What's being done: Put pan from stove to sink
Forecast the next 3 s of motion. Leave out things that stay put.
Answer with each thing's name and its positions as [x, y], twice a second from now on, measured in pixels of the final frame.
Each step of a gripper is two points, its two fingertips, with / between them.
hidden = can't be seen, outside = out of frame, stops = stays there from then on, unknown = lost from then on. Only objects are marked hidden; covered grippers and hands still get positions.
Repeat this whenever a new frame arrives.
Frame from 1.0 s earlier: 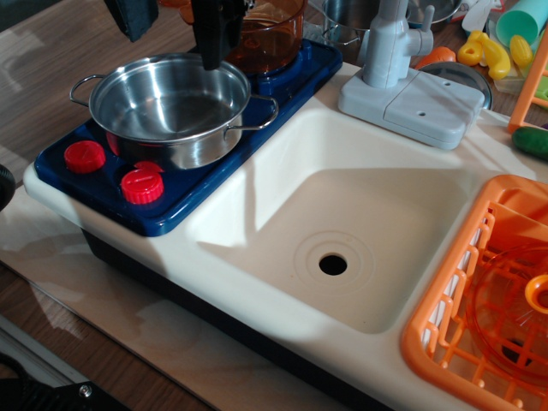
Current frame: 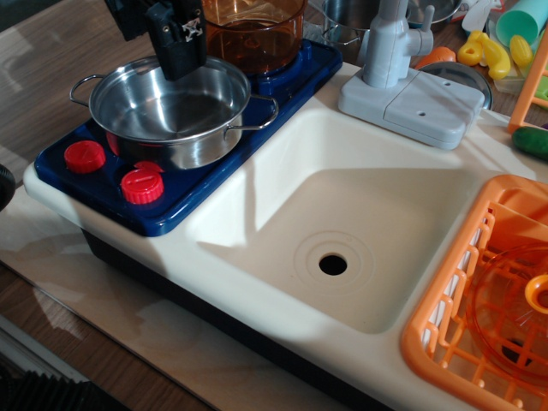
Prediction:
steel pan with two handles: [170, 111] [170, 111] [170, 111] [182, 109] [233, 103] [291, 121] [320, 180]
black robot gripper: [131, 39]/[173, 79] [110, 54]/[147, 85] [102, 69]/[138, 92] [131, 93]/[152, 108] [173, 88]/[185, 95] [218, 107]/[229, 113] [263, 150]/[277, 155]

